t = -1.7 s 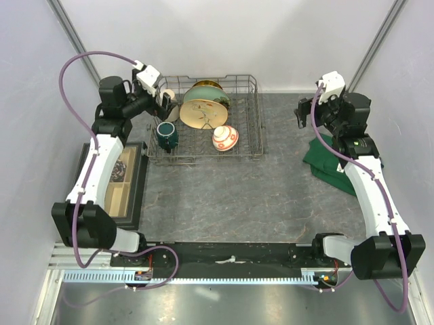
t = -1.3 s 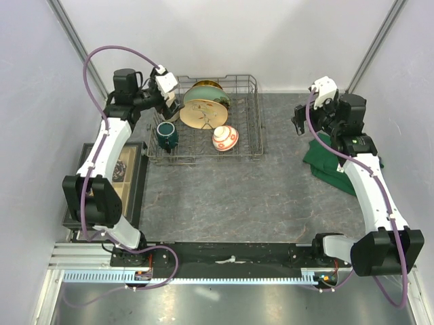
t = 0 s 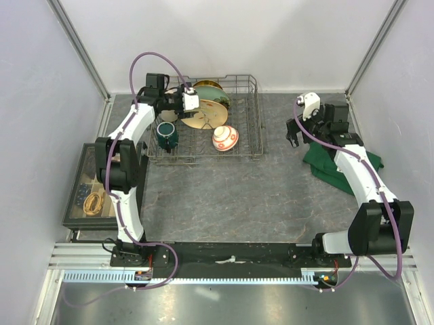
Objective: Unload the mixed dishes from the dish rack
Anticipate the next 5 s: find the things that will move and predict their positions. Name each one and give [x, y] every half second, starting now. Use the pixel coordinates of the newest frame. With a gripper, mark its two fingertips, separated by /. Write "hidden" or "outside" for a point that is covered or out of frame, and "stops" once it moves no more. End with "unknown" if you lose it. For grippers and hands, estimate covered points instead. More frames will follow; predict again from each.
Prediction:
cream plate with bird and branch design: [203, 114] [204, 114] [204, 116] [205, 119] [205, 119] [205, 117] [204, 116] [202, 113] [199, 109] [197, 130] [198, 171]
robot's left gripper: [197, 94]/[198, 112] [199, 96]/[200, 111] [200, 104]/[201, 117] [202, 108]/[202, 117] [201, 110]/[201, 113] [200, 109]/[201, 111] [198, 108]/[199, 111] [196, 104]/[197, 107] [192, 96]/[193, 99] [184, 114]/[186, 116] [188, 167]/[189, 169]
robot's right gripper: [287, 136]/[306, 125] [287, 138]/[306, 127] [287, 140]/[305, 129] [286, 142]/[305, 130] [286, 143]/[305, 131] [286, 144]/[304, 133] [287, 144]/[304, 133] [286, 145]/[304, 133] [286, 145]/[304, 133] [285, 145]/[302, 133] [284, 147]/[301, 135]

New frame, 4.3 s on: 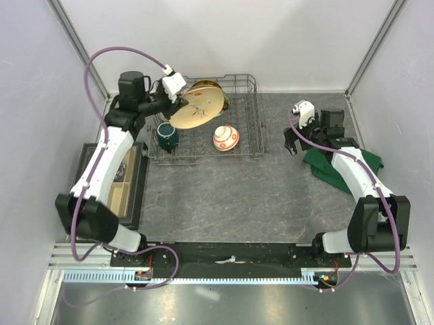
cream plate with bird and branch design: [197, 108] [197, 156] [200, 183] [203, 183] [204, 179] [205, 178] [206, 177] [207, 178] [211, 185] [212, 193] [200, 194]
robot's left gripper: [186, 98]/[188, 101] [187, 143]/[188, 146] [191, 174]/[192, 176] [195, 172]/[196, 174] [196, 168]/[197, 170] [196, 167]/[197, 169] [197, 167]/[198, 168] [197, 167]/[198, 169] [195, 156]/[200, 167] [177, 140]/[186, 153] [171, 138]/[181, 149]
robot's right gripper: [285, 145]/[303, 133] [284, 145]/[301, 134] [284, 148]/[300, 136] [272, 159]/[283, 146] [240, 175]/[244, 163] [222, 173]/[225, 163] [219, 171]/[220, 167] [220, 169]/[220, 168] [223, 173]/[223, 173] [227, 186]/[227, 185] [216, 187]/[216, 187]

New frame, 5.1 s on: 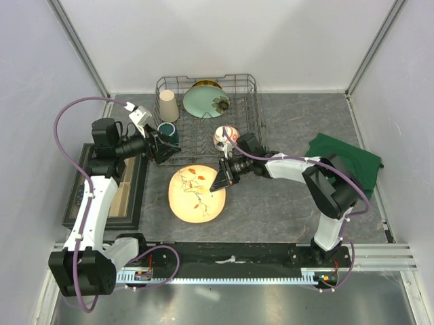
cream plate with bird and branch design: [197, 194] [192, 196] [188, 198] [189, 199] [191, 200] [191, 201] [190, 204] stops
robot's left gripper: [171, 137]/[180, 148] [168, 137]/[178, 147] [167, 138]/[177, 148] [167, 141]/[177, 151] [167, 142]/[177, 153] [168, 143]/[177, 154] stops
robot's right gripper: [212, 190]/[212, 189] [206, 192]/[207, 192] [202, 193]/[203, 192] [203, 194]/[203, 194] [207, 195]/[207, 195] [206, 198]/[206, 198] [203, 202]/[205, 202] [205, 203]/[209, 202] [206, 202]/[212, 199] [210, 201]/[217, 196] [210, 192]/[216, 185]

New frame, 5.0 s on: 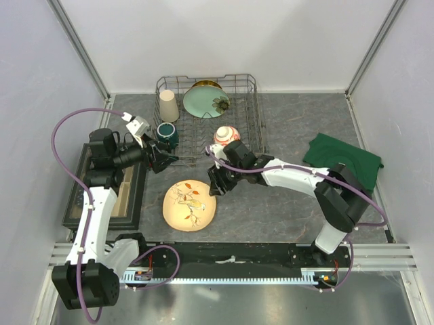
robot's left gripper: [168, 145]/[178, 156] [167, 140]/[177, 151] [163, 118]/[175, 132] [174, 88]/[184, 107] [182, 75]/[188, 95] [190, 83]/[193, 103] [193, 85]/[196, 104] [197, 89]/[198, 105] [197, 90]/[198, 101] [199, 100]/[199, 109] [200, 104]/[200, 108]
robot's right gripper: [210, 194]/[217, 187] [202, 143]/[210, 131] [222, 108]/[234, 95] [230, 121]/[244, 106] [239, 137]/[252, 123] [244, 148]/[256, 134] [246, 152]/[259, 137] [247, 154]/[259, 140] [248, 157]/[260, 143] stops

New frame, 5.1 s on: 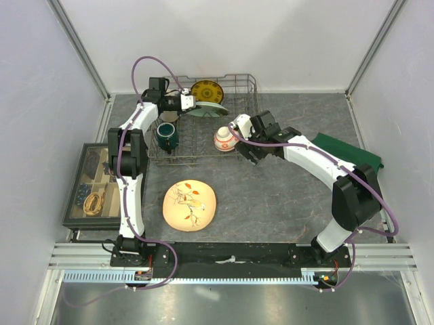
mint green plate with flower: [205, 110] [205, 108] [204, 102] [200, 96] [197, 116] [198, 142] [200, 153] [201, 158] [202, 159] [208, 164] [211, 183]
robot's left gripper: [201, 104]/[201, 108] [201, 104]/[201, 107] [198, 96]/[199, 99] [192, 83]/[193, 86] [188, 117]/[190, 120] [190, 137]/[191, 140] [192, 148]/[193, 151] [194, 152]/[194, 155] [194, 152]/[194, 156] [192, 138]/[195, 156] [168, 118]/[181, 134]
robot's right gripper: [249, 159]/[261, 145] [250, 162]/[262, 148] [251, 162]/[263, 148] [253, 156]/[266, 142] [246, 149]/[258, 133] [237, 153]/[244, 134] [226, 157]/[232, 138] [212, 157]/[214, 147] [212, 156]/[212, 153] [218, 162]/[219, 159] [221, 182]/[223, 181]

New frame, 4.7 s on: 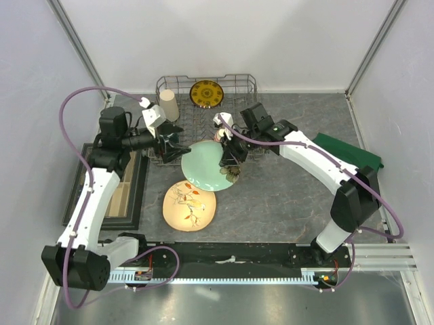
mint green plate with flower: [211, 166] [210, 188] [200, 186] [197, 193] [192, 199] [190, 202] [191, 205] stops
robot's left gripper: [183, 130]/[191, 148] [164, 119]/[178, 133] [161, 121]/[176, 135] [162, 126]/[176, 140] [161, 128]/[176, 142] [161, 129]/[176, 143] [162, 130]/[177, 144] [162, 131]/[177, 145] stops
robot's right gripper: [220, 164]/[221, 162] [220, 191]/[221, 190] [210, 188]/[211, 187] [205, 198]/[206, 197] [202, 200]/[203, 200] [199, 203]/[200, 202] [201, 206]/[202, 205] [201, 205]/[202, 204] [201, 206]/[204, 204] [201, 206]/[206, 202] [203, 207]/[209, 200]

